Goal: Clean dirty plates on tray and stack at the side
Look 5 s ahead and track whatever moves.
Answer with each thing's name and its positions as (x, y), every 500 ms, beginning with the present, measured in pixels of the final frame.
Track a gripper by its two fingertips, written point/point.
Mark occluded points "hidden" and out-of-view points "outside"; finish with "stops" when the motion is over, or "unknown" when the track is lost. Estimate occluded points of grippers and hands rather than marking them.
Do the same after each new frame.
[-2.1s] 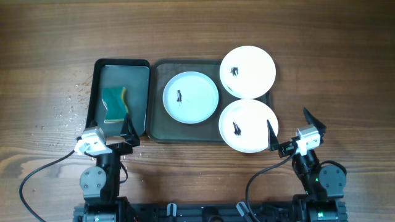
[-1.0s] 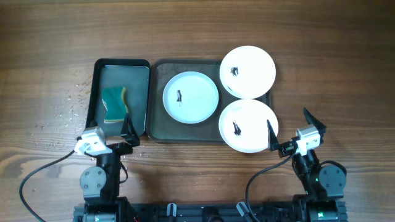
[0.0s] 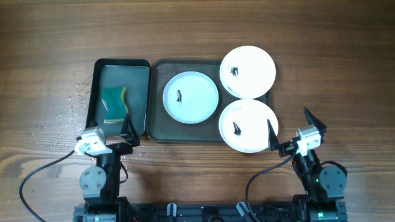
robot's left gripper: (96, 120)/(127, 115) (115, 114)/(141, 117) (98, 100)/(129, 96) (109, 99)/(138, 87) (113, 100)/(131, 93) (116, 96)/(116, 96) (114, 93)/(116, 92) stops
robot's right gripper: (269, 120)/(303, 109) (267, 120)/(300, 109) (281, 93)/(318, 82) (252, 70)/(276, 77) (225, 84)/(248, 85) (223, 76)/(233, 76) (227, 82)/(229, 82) (214, 90)/(222, 88) (214, 90)/(220, 90) stops

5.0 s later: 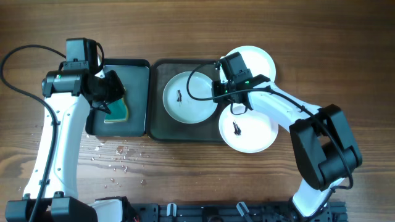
green and yellow sponge: (115, 104) (115, 104) (115, 104) (115, 104) (115, 104) (115, 105) (114, 101) (111, 88) (109, 77) stops
robot's left gripper: (111, 95)/(119, 91) (111, 95)/(119, 91) (108, 97)/(120, 91) (110, 103)/(128, 97) (109, 102)/(127, 98) (107, 101)/(125, 98) (114, 106)/(121, 104) (111, 93)/(111, 93) (103, 75)/(104, 75) stops

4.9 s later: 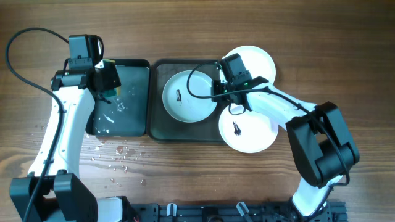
green and yellow sponge: (110, 78) (112, 83) (110, 71) (139, 71) (175, 75) (178, 82) (180, 89) (181, 92) (180, 90) (179, 89) (179, 87)
robot's left gripper: (106, 78)/(106, 78) (108, 82)/(109, 82) (108, 72)/(108, 72) (123, 66)/(123, 66) (174, 74)/(174, 74) (182, 85)/(182, 85) (183, 92)/(183, 92) (190, 90)/(190, 90) (188, 81)/(188, 81) (179, 85)/(179, 85) (181, 85)/(181, 85)

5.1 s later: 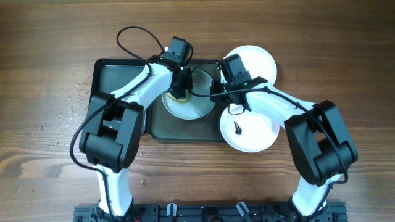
green and yellow sponge: (180, 87) (194, 83) (191, 76) (187, 69) (184, 72) (177, 79) (171, 84) (173, 86) (175, 95) (177, 95) (179, 94)
pale blue plate: (189, 94) (189, 94) (186, 97) (186, 97) (186, 98) (183, 101) (182, 103) (182, 101) stops
robot's left gripper: (183, 85)/(183, 85) (197, 84)/(197, 84) (191, 75)/(191, 75) (186, 68)/(186, 68) (181, 71)/(181, 71) (174, 78)/(175, 78) (168, 84)/(168, 84) (175, 77)/(176, 77) (172, 93)/(172, 93) (179, 95)/(179, 95) (193, 92)/(193, 92)
robot's right gripper: (215, 92)/(215, 92) (215, 92)/(215, 92) (212, 93)/(212, 93) stops

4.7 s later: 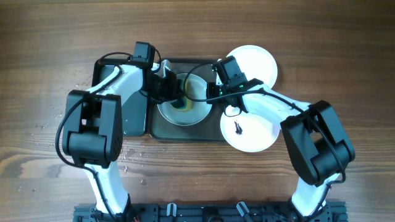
green and yellow sponge: (181, 96) (178, 93) (145, 79) (114, 93) (103, 109) (97, 110) (91, 111) (91, 111) (92, 110) (94, 108) (103, 101)
pale blue plate: (185, 99) (184, 99) (184, 99) (185, 99) (171, 89) (144, 71) (121, 54) (109, 39) (118, 40) (141, 52) (283, 31)
robot's left gripper: (186, 96)/(186, 96) (184, 91)/(184, 91) (166, 69)/(167, 69) (101, 94)/(101, 94) (96, 102)/(96, 102) (94, 101)/(94, 101) (83, 106)/(83, 106) (83, 107)/(83, 106) (83, 107)/(83, 106) (87, 103)/(87, 103) (98, 97)/(98, 97)
robot's right gripper: (210, 94)/(210, 94) (210, 94)/(210, 94) (207, 94)/(213, 94) (210, 95)/(210, 95) (212, 89)/(212, 89) (196, 60)/(196, 60) (153, 49)/(153, 49) (134, 25)/(134, 25) (132, 30)/(133, 30) (170, 37)/(170, 37) (310, 41)/(310, 42)

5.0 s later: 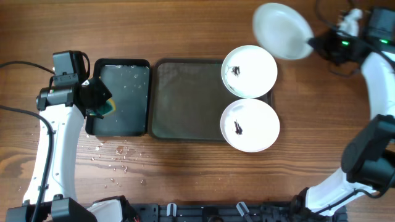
pale blue plate: (283, 31) (325, 73) (324, 81) stops
white plate with dark stain: (249, 72) (249, 72) (249, 72) (249, 72) (249, 72) (249, 72) (248, 72) (246, 72) (245, 72) (245, 72) (240, 73)
robot's right gripper: (310, 41)/(310, 42) (353, 86)/(353, 86) (300, 79)/(305, 82) (269, 96)/(273, 96) (271, 95)/(273, 95) (270, 95)/(271, 95) (270, 95)/(270, 95) (266, 96)/(270, 95) (270, 73)/(280, 72) (269, 70)/(277, 69) (268, 72)/(268, 72)

